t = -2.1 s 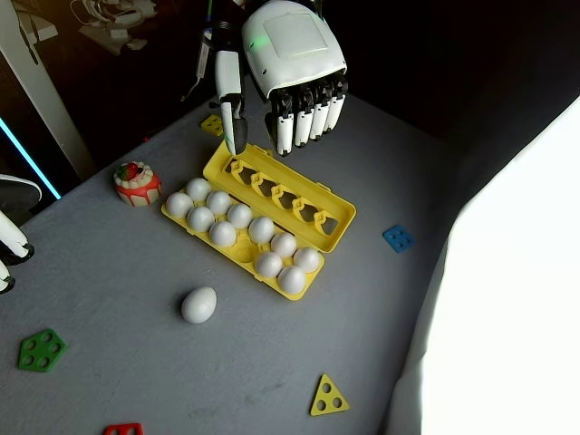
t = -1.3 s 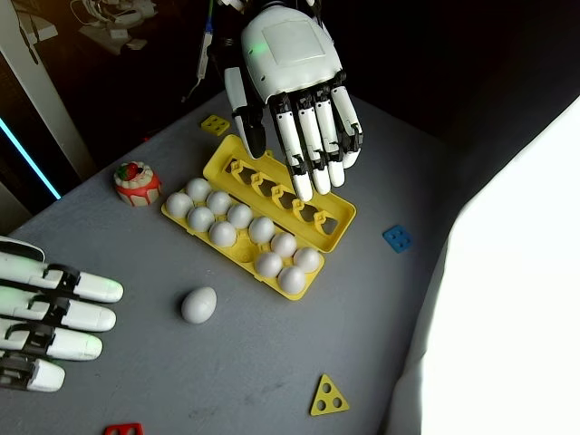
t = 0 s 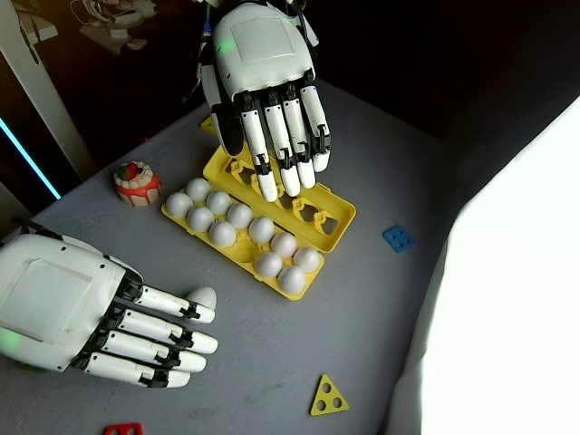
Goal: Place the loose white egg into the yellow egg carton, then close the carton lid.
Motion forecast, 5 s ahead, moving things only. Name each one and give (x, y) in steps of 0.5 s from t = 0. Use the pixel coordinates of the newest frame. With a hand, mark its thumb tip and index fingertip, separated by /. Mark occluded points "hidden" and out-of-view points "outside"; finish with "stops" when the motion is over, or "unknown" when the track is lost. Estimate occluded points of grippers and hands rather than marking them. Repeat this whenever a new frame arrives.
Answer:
white egg: (198, 305) (198, 305) (198, 305) (198, 305) (198, 305) (203, 305) (205, 304) (210, 287) (222, 258) (232, 241) (239, 234)
left robot hand: (140, 284)/(214, 316) (177, 279)/(243, 312) (176, 290)/(242, 317) (177, 291)/(246, 317) (182, 289)/(247, 318) (184, 292)/(246, 324) (192, 290)/(241, 316) (199, 273)/(243, 298) (210, 243)/(253, 265) (220, 227)/(257, 248) (227, 221)/(261, 241)
right robot hand: (234, 155)/(271, 201) (240, 150)/(286, 195) (238, 152)/(291, 195) (254, 151)/(311, 190) (248, 148)/(305, 182) (244, 148)/(300, 183) (247, 147)/(303, 181) (246, 145)/(301, 180) (244, 146)/(300, 181) (254, 145)/(312, 179) (259, 145)/(317, 179)

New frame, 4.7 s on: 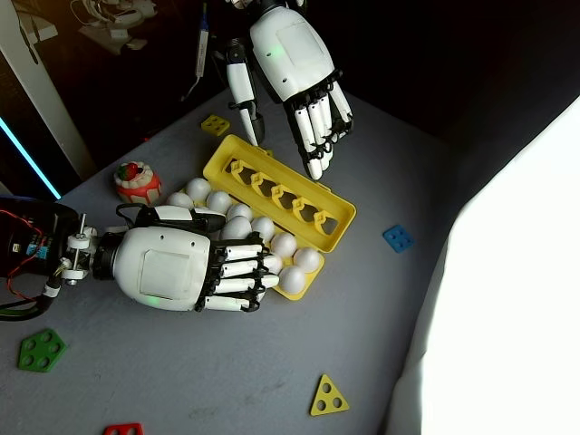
white egg: (236, 234) (241, 234) (246, 231) (249, 221) hidden hidden (246, 248) stops
left robot hand: (224, 221)/(258, 242) (229, 221)/(263, 240) (234, 219)/(268, 237) (241, 208)/(279, 228) (248, 199)/(307, 239) (223, 210)/(299, 262) (121, 250)/(198, 325) (47, 267)/(118, 354) (29, 271)/(99, 356) (33, 266)/(103, 351) (35, 263)/(105, 348)
right robot hand: (257, 145)/(316, 179) (259, 145)/(318, 179) (261, 145)/(320, 179) (261, 146)/(320, 179) (263, 147)/(320, 179) (270, 150)/(326, 179) (298, 147)/(349, 168) (306, 148)/(345, 163) (301, 157)/(328, 169) (296, 164)/(317, 177) (291, 169)/(310, 182)

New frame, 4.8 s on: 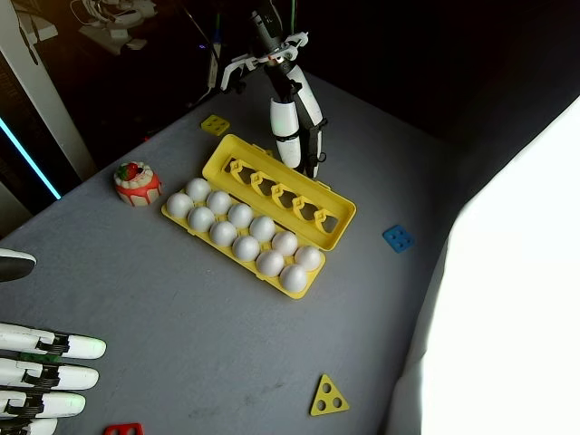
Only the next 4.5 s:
white egg: (246, 248) (244, 250) (242, 252) (240, 255) (235, 259) (234, 260) hidden hidden (234, 260) (234, 260)
yellow egg carton: (259, 217) (259, 218) (259, 219) (257, 222) (248, 230) (243, 240) (239, 247) stops
left robot hand: (35, 263)/(105, 348) (36, 263)/(105, 348) (36, 263)/(104, 347) (36, 263)/(104, 347) (35, 264)/(103, 349) (36, 264)/(105, 348) (36, 266)/(104, 348) (35, 268)/(103, 347) (35, 266)/(99, 346) (38, 266)/(48, 338)
right robot hand: (293, 168)/(311, 181) (289, 170)/(308, 183) (286, 173)/(304, 184) (278, 174)/(298, 186) (249, 171)/(279, 194) (202, 177)/(239, 204) (153, 188)/(198, 217) (152, 188)/(197, 219) (200, 181)/(251, 214) (258, 160)/(279, 164)

